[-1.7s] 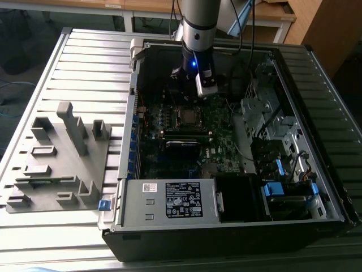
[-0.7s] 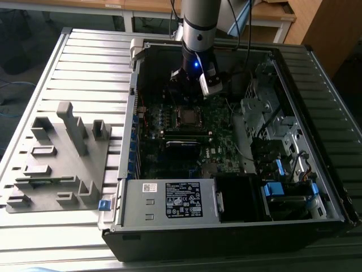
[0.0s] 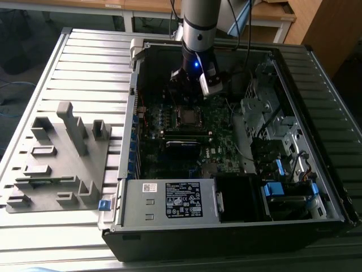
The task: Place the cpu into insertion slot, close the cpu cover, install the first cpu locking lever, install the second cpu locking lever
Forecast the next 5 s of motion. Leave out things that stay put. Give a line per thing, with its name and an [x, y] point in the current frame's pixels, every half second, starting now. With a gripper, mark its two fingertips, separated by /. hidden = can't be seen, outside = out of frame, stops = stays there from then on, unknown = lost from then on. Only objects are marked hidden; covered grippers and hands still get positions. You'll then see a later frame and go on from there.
gripper: [182, 110]/[182, 110] [182, 111]/[182, 111] [182, 111]/[181, 111] [182, 111]/[181, 111] [181, 111]/[181, 111] [181, 111]/[180, 111] [180, 111]/[179, 111] [176, 112]/[175, 112] [175, 114]/[175, 114] stops

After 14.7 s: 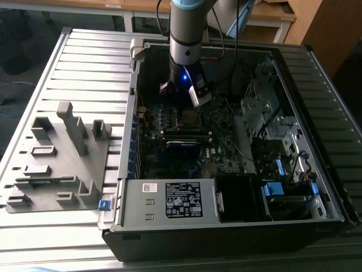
gripper: [171, 117]/[171, 117] [171, 116]/[171, 116] [171, 115]/[171, 115] [171, 114]/[171, 114] [172, 114]/[172, 114] [173, 114]/[173, 114] [175, 114]/[175, 114] [178, 115]/[178, 115] [182, 115]/[182, 115] stops

